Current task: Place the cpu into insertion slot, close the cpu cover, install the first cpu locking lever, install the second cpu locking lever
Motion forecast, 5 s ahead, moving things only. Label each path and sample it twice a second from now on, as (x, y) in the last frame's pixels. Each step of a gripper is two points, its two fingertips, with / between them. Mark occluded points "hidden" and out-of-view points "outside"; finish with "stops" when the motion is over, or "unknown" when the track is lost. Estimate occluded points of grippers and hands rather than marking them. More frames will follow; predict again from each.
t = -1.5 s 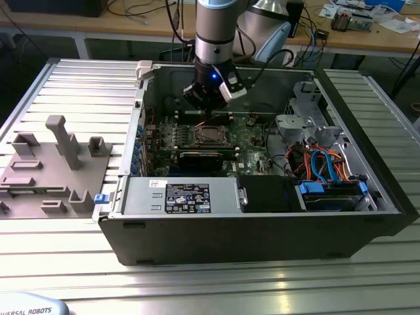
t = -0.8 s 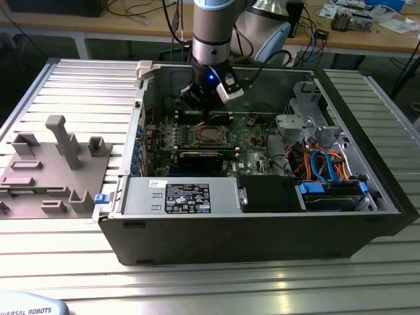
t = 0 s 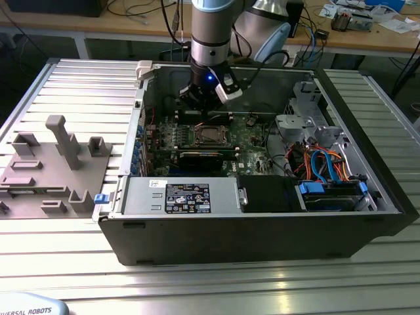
gripper: (204, 120)/(203, 120) (205, 120)/(205, 120) (207, 121)/(207, 121) (210, 122)/(209, 122) (211, 123)/(211, 123) (212, 123)/(211, 123) (212, 124)/(211, 124) (212, 125)/(212, 125) (214, 125)/(214, 125) stops

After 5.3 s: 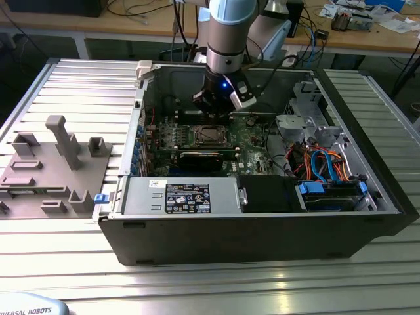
gripper: (215, 122)/(215, 122) (215, 124)/(215, 124) (215, 125)/(215, 125) (215, 127)/(215, 127) (216, 128)/(215, 128) stops

